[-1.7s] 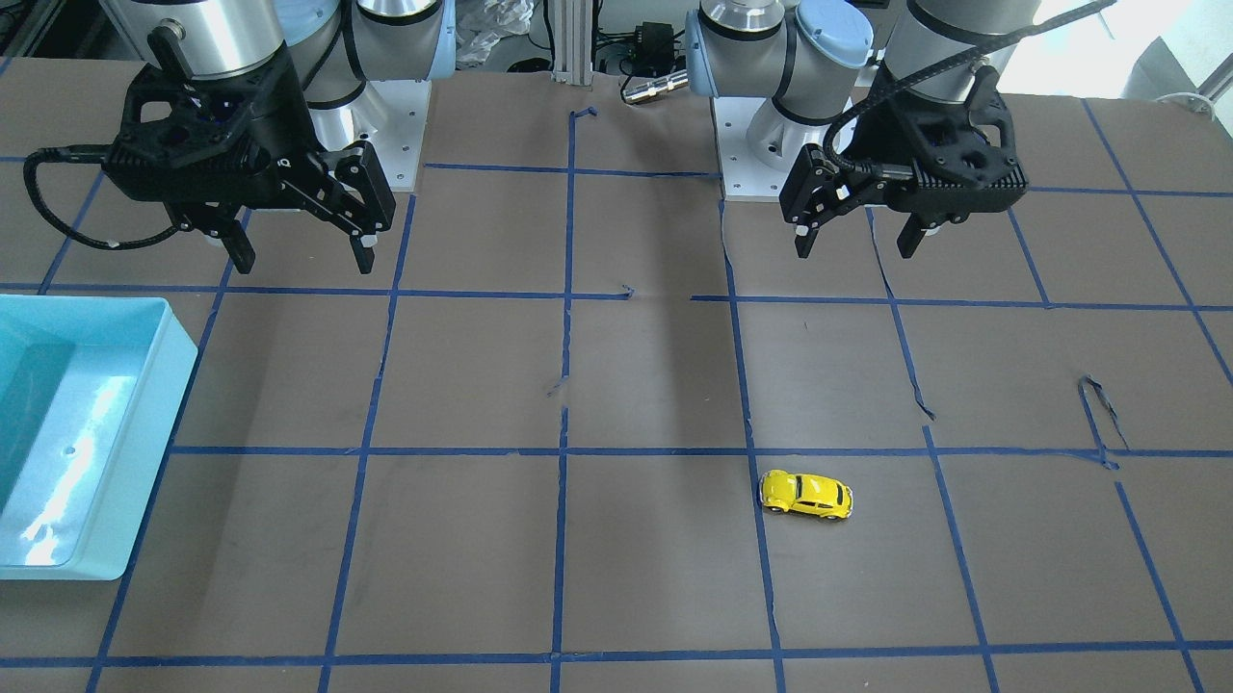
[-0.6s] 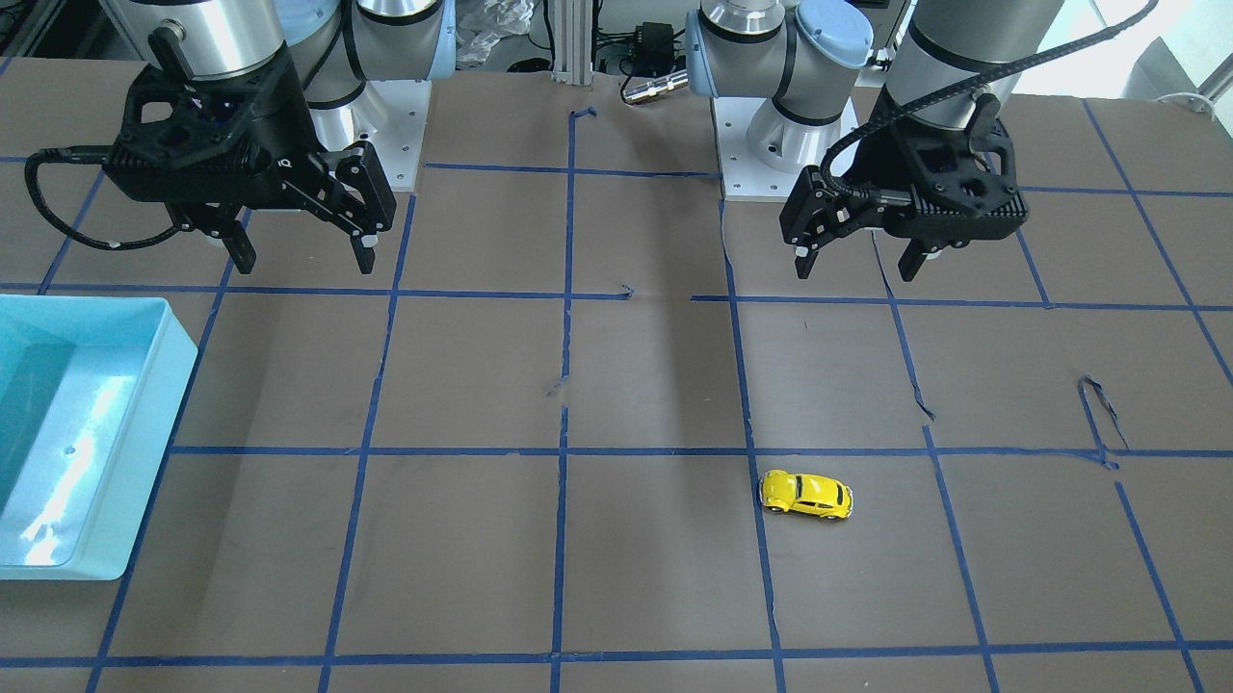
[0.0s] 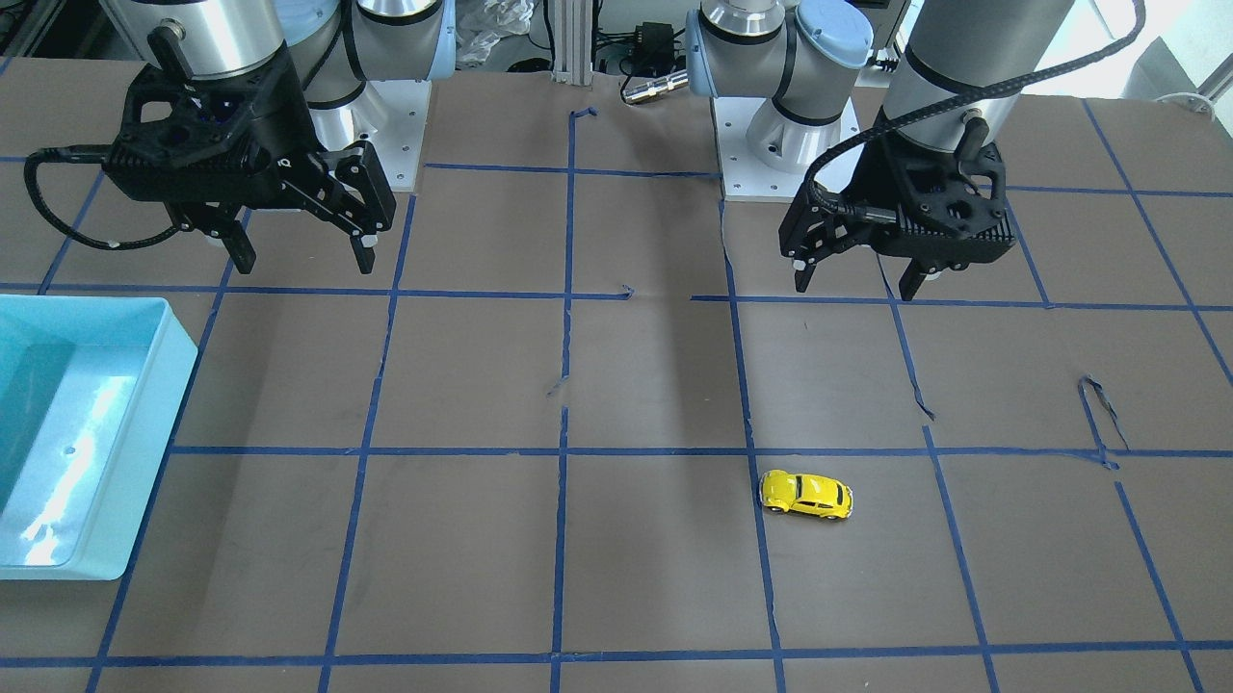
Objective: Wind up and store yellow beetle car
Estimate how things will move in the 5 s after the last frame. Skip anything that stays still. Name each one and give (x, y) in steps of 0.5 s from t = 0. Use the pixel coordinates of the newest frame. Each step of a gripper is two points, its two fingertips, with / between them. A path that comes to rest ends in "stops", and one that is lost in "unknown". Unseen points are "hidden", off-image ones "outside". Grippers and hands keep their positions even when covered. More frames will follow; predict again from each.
robot's left gripper: (897, 293)/(802, 286) (897, 302)/(801, 290) (897, 306)/(801, 294) (895, 310)/(800, 294) (896, 332)/(803, 304) (872, 395)/(796, 346) (874, 470)/(827, 403) (849, 515)/(831, 443) (825, 522)/(820, 453) (815, 523)/(811, 455) (811, 521)/(807, 454)

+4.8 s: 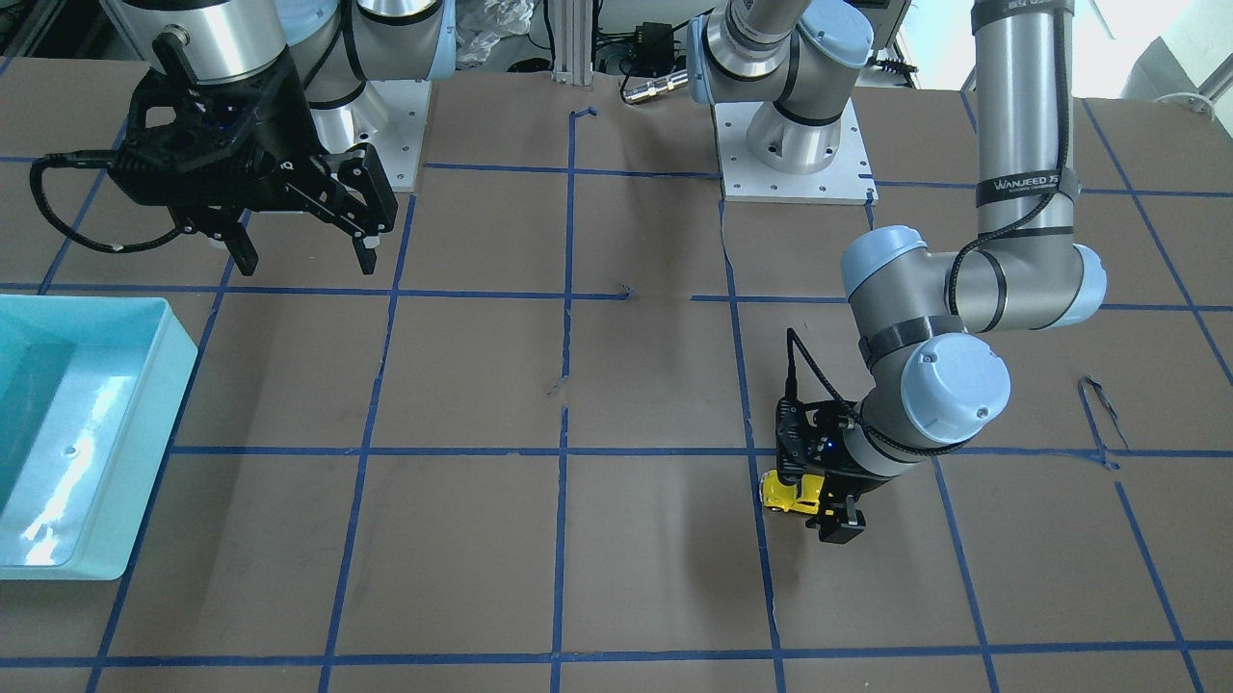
yellow beetle toy car: (807, 495) (807, 495) (807, 495) (819, 494) (834, 492) (854, 490) (893, 487) (925, 484) (909, 476) (710, 453) (512, 430)
robot's left gripper: (813, 522)/(809, 454) (808, 520)/(805, 455) (803, 516)/(801, 461) (805, 505)/(803, 473) (825, 505)/(822, 473) (851, 505)/(847, 473) (890, 503)/(885, 472) (927, 499)/(921, 468) (942, 501)/(933, 461) (951, 506)/(937, 451) (933, 495)/(914, 439)

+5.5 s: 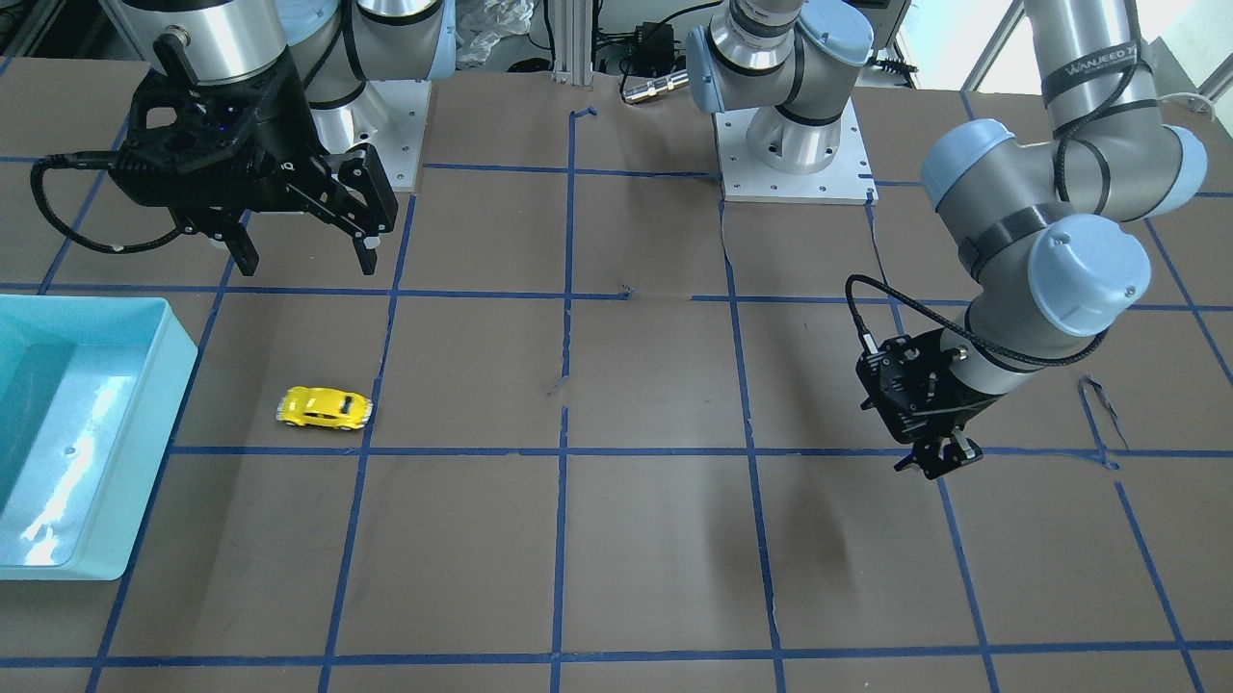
yellow beetle toy car: (324, 408) (289, 404) (255, 399) (237, 397) stops
robot's left gripper: (900, 465)/(868, 409) (859, 426)/(809, 377) (834, 372)/(770, 333) (841, 314)/(758, 293) (880, 273)/(788, 273) (915, 265)/(823, 272) stops
robot's right gripper: (367, 266)/(259, 268) (367, 266)/(258, 268) (367, 266)/(258, 268) (364, 268)/(256, 269) (355, 266)/(246, 270) (306, 259)/(196, 289) (277, 259)/(188, 315) (230, 266)/(174, 337) (223, 289)/(198, 361) (232, 323)/(219, 385) (233, 336)/(220, 395)

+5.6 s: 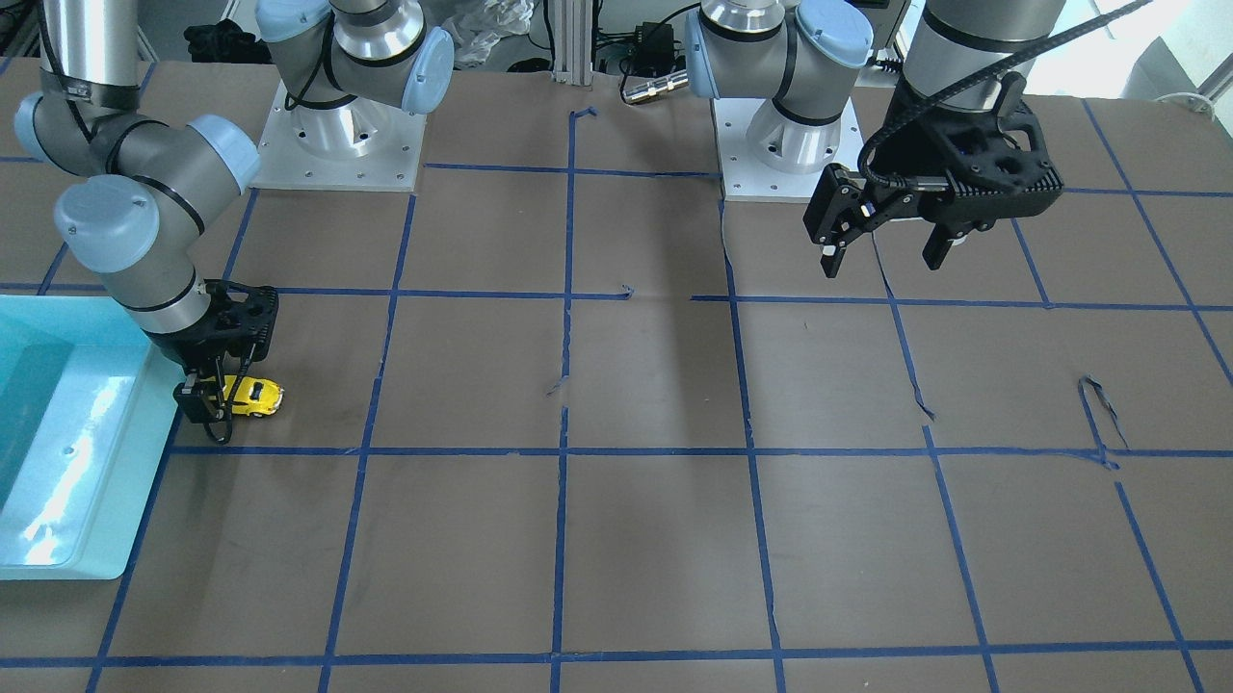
yellow beetle toy car: (237, 397) (237, 393) (234, 392) (225, 397) (191, 394) (142, 387) (90, 382) (13, 387) (49, 400) (57, 403) (60, 404)
robot's right gripper: (244, 357)/(229, 415) (247, 369)/(236, 411) (244, 377)/(236, 406) (239, 386)/(230, 416) (202, 378)/(192, 411) (157, 372)/(142, 409) (41, 358)/(20, 397) (11, 370)/outside (53, 391)/(39, 422) stops

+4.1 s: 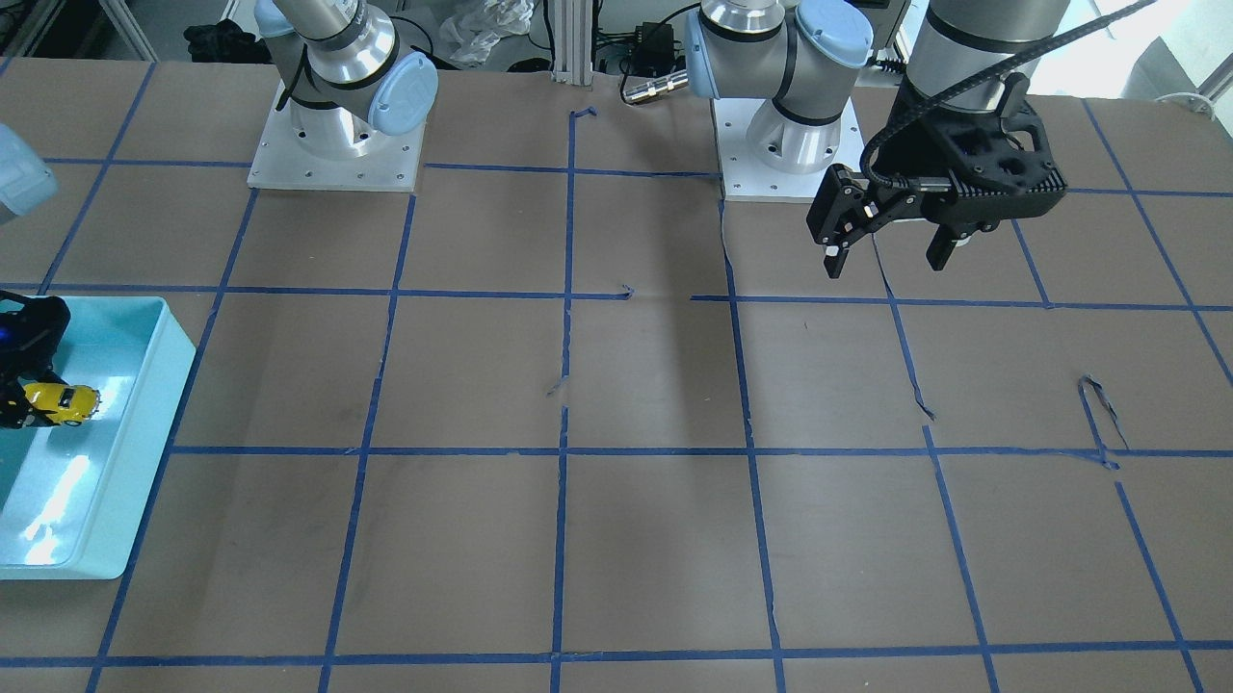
yellow beetle toy car: (54, 402) (57, 403) (61, 404) (64, 405) (66, 411) (68, 417) stops
robot's right gripper: (58, 391)/(44, 423) (60, 392)/(46, 423) (63, 392)/(49, 423) (71, 393)/(58, 424) (74, 388)/(58, 427) (41, 362)/(8, 428) (3, 334)/outside (49, 344)/outside (148, 336)/(53, 400) (255, 289)/(141, 320) (272, 252)/(154, 258)

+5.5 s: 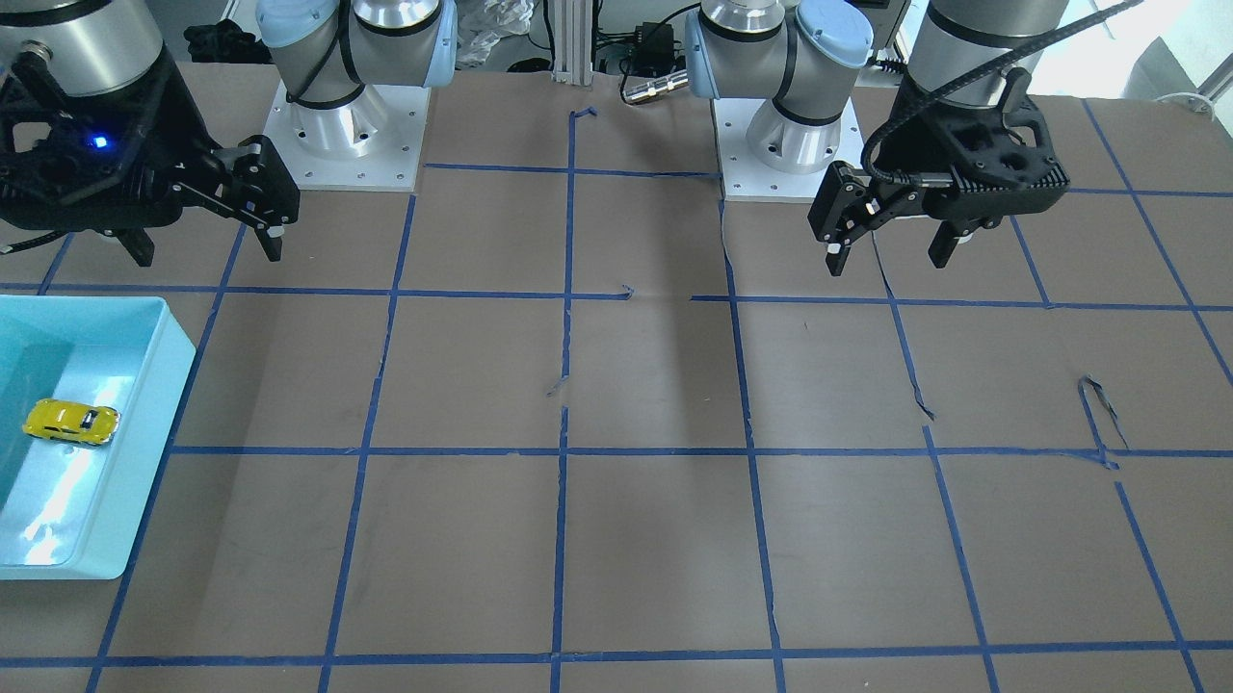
robot's right gripper: (273, 252)/(155, 257) (273, 253)/(156, 259) (276, 256)/(159, 260) (282, 287)/(167, 286) stops

